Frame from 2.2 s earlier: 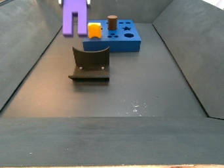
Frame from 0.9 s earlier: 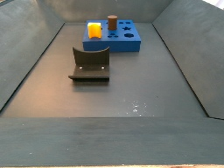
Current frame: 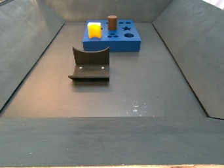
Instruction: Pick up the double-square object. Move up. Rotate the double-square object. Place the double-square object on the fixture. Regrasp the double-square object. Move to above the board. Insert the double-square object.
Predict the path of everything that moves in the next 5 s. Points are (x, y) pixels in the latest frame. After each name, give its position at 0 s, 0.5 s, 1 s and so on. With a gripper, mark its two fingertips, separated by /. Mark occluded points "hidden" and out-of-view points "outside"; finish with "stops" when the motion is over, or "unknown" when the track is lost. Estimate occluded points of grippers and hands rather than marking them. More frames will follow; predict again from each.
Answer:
purple double-square object: hidden hidden hidden hidden hidden (101, 4) (97, 10) (93, 15) (92, 16) stops
gripper: outside outside outside outside outside outside (92, 10)/(100, 9) (88, 12)/(97, 12) (87, 13)/(95, 13) stops

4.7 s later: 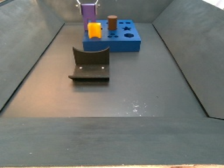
purple double-square object: (90, 17) (91, 17) (92, 17) (94, 16) (95, 19) (95, 22) (96, 24) (95, 24) (95, 25) stops
gripper: (84, 14)/(93, 13) (88, 13)/(97, 14) (87, 13)/(96, 13) (90, 13)/(99, 13) (90, 13)/(99, 13) (91, 20)/(99, 20) (91, 23)/(100, 22) (91, 23)/(99, 22) (90, 24)/(99, 23) (89, 24)/(98, 23) (90, 26)/(98, 25)

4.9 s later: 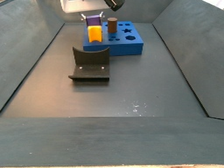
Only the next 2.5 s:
purple double-square object: (95, 26) (95, 27) (97, 26) (99, 25) stops
blue board with shaped holes: (112, 39) (113, 39) (115, 38) (116, 36) stops
yellow arch block: (95, 34) (96, 34) (98, 32) (100, 31) stops
gripper: (90, 26)/(98, 25) (91, 26)/(100, 25) (93, 25)/(102, 24) (95, 25)/(103, 25) stops

